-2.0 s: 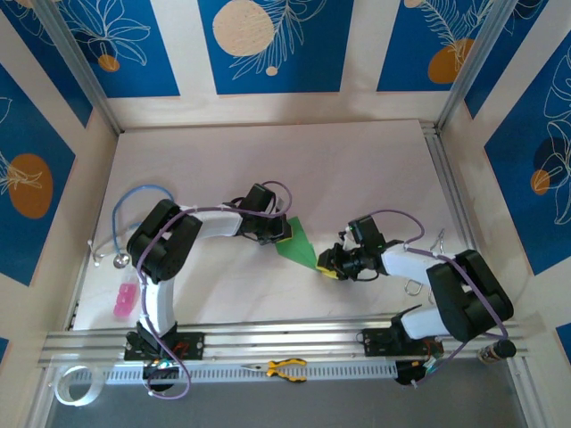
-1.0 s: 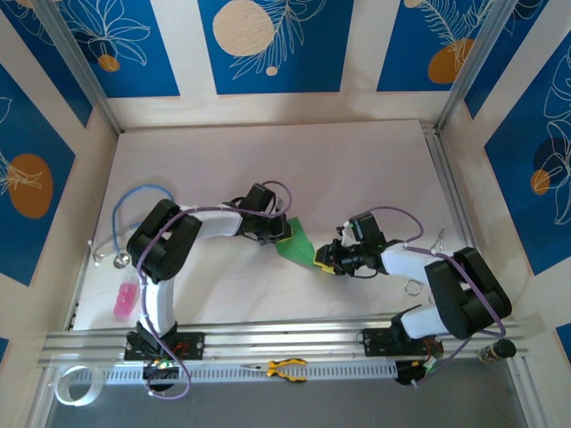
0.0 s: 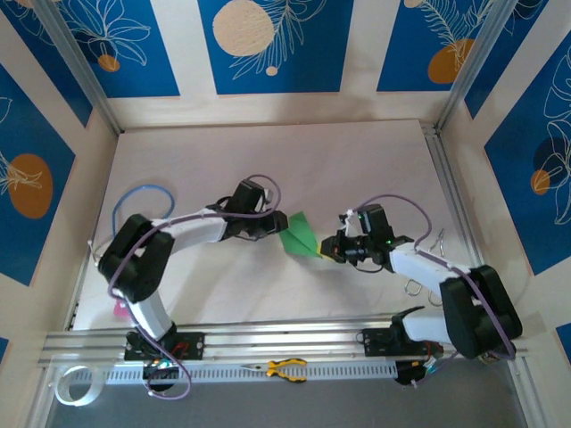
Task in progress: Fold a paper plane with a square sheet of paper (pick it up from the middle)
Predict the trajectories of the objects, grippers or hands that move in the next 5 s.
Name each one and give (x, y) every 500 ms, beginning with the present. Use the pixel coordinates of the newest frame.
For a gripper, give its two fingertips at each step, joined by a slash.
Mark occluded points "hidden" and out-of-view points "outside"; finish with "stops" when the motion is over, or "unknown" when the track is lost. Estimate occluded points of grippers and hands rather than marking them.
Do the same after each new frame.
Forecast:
green folded paper: (298, 236) (311, 200) (308, 211) (289, 232) (286, 235) (286, 235) (286, 241) (289, 243) stops
robot's left gripper: (278, 229)/(286, 226) (243, 210)/(255, 206) (213, 218)/(227, 212) (209, 221)/(223, 214) (227, 229)/(238, 223) (247, 231)/(255, 227) (271, 227)/(274, 225) (276, 236)/(277, 235) stops
robot's right gripper: (319, 251)/(319, 251) (327, 220)/(328, 220) (328, 226)/(328, 226) (294, 256)/(299, 250) (303, 235)/(304, 235) (290, 247)/(291, 247) (288, 255)/(289, 256) (290, 258)/(292, 260) (312, 236)/(317, 239) (308, 238)/(313, 242) (305, 235)/(309, 238)

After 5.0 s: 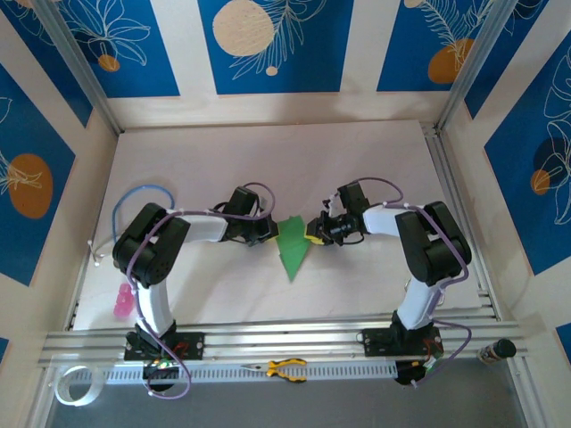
robot's left gripper: (278, 236)/(278, 235) (278, 236)/(280, 235) (280, 230)/(284, 228) (287, 232)/(289, 231) (287, 241)/(288, 241) (287, 242)/(288, 241) (288, 242)/(288, 241) (287, 240)/(291, 238) (294, 244)/(307, 249) (286, 256)/(300, 268) (284, 257)/(295, 268)
robot's right gripper: (306, 235)/(309, 238) (303, 233)/(304, 233) (306, 243)/(306, 243) (310, 247)/(310, 247) (307, 247)/(308, 248) (304, 241)/(307, 244) (304, 236)/(307, 239) (306, 237)/(306, 237) stops

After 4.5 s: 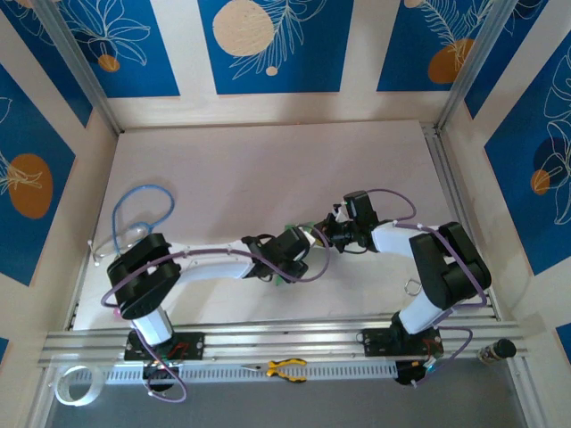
green folded paper: (293, 249) (293, 248) (293, 247) (293, 245) (293, 245) (293, 245) (296, 243) (304, 241) (308, 244) stops
robot's left gripper: (287, 256)/(300, 268) (284, 257)/(295, 268) (283, 258)/(291, 265) (283, 257)/(289, 263) (281, 256)/(288, 263) (283, 260)/(284, 261) (288, 262)/(289, 263) (296, 259)/(297, 259) (303, 261)/(303, 262) stops
robot's right gripper: (309, 236)/(310, 236) (309, 236)/(309, 236) (309, 236)/(310, 236) (309, 235)/(310, 236) (309, 235)/(310, 236) (309, 235)/(310, 236) (312, 231)/(315, 234) (326, 222)/(332, 229) (325, 230)/(331, 236) (319, 242)/(323, 245) (316, 245)/(317, 245)

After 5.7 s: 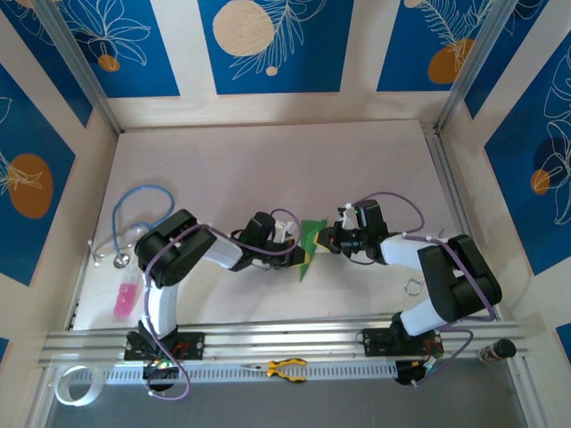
robot's left gripper: (308, 260)/(308, 260) (308, 258)/(308, 258) (307, 258)/(308, 258) (306, 258)/(307, 258) (306, 257)/(306, 257) (306, 257)/(306, 257) (305, 257)/(306, 257) (303, 258)/(305, 256) (301, 262)/(303, 262) (298, 268)/(300, 268) (296, 272)/(298, 272)

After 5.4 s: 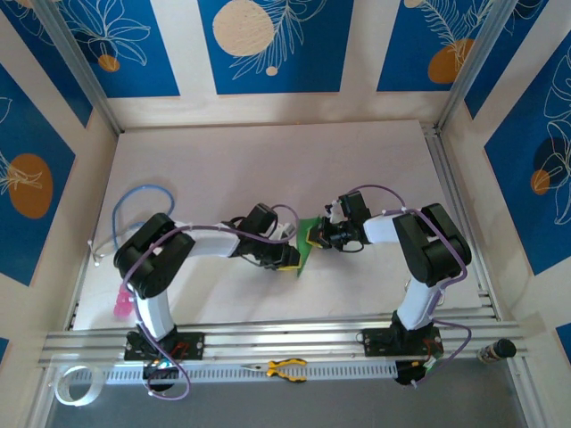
robot's left gripper: (295, 267)/(301, 266) (300, 262)/(303, 261) (301, 263)/(301, 263) (300, 268)/(301, 268) (299, 271)/(302, 270) (299, 273)/(299, 273) (294, 272)/(299, 271) (311, 255)/(311, 255) (305, 266)/(306, 266) (304, 271)/(304, 271) (302, 278)/(303, 278)

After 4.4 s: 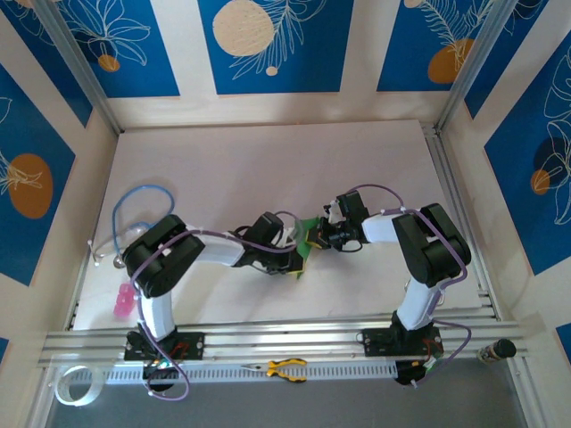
robot's left gripper: (304, 271)/(304, 270) (303, 278)/(303, 278) (299, 288)/(299, 288) (308, 252)/(309, 252) (303, 253)/(304, 253) (301, 257)/(302, 257) (300, 264)/(301, 264) stops
robot's right gripper: (308, 241)/(308, 241) (307, 241)/(307, 241) (307, 241)/(307, 241) (307, 241)/(307, 241) (307, 241)/(307, 241) (314, 234)/(314, 234) (323, 240)/(323, 240) (309, 245)/(309, 245) (311, 245)/(311, 245) (317, 236)/(317, 237) (329, 221)/(330, 221)

